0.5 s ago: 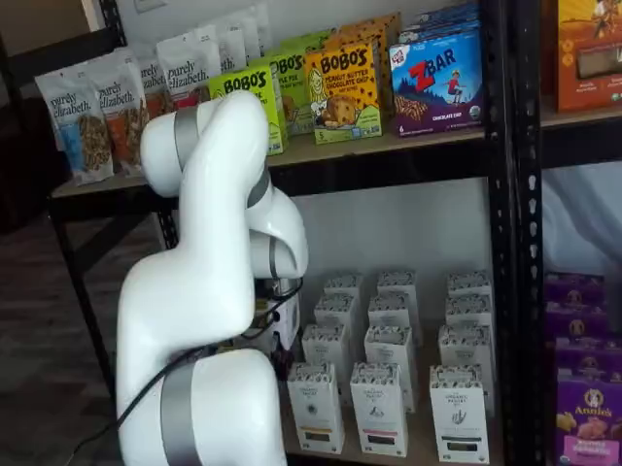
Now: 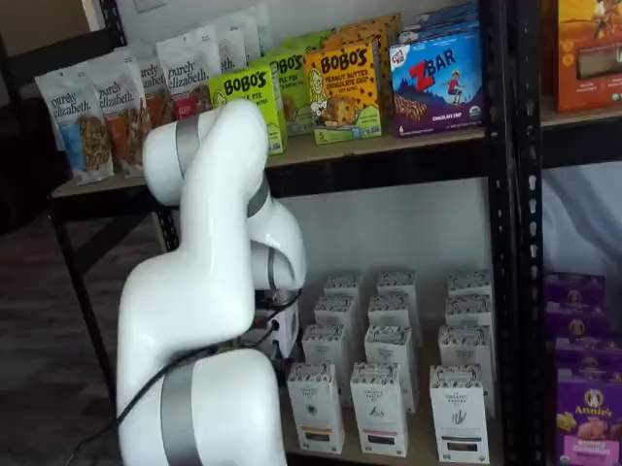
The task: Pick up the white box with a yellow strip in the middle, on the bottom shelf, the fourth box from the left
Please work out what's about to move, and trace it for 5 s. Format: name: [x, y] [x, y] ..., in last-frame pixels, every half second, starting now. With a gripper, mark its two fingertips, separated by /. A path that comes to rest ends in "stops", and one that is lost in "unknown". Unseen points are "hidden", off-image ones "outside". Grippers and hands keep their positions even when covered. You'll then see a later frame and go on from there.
gripper: [280, 377]/[291, 349] [286, 372]/[296, 345] [299, 369]/[308, 344] [306, 373]/[315, 349] [308, 377]/[316, 352] [310, 382]/[318, 356] [309, 386]/[318, 360] [309, 391]/[317, 365] [309, 390]/[316, 367] [308, 391]/[315, 368] [308, 390]/[314, 372]

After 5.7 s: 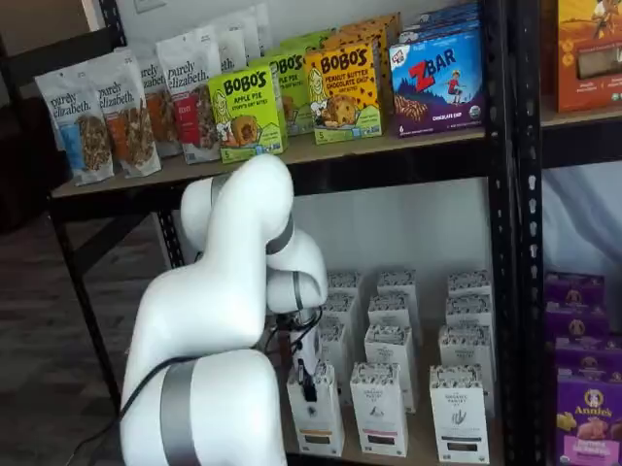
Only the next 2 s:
white box with yellow strip: [316, 411] [310, 417] [305, 423] [297, 430] [291, 435]
gripper: [310, 387]/[315, 373] [307, 390]/[311, 376] [298, 400]/[303, 385] [292, 409]/[298, 392] [283, 407]/[289, 390]

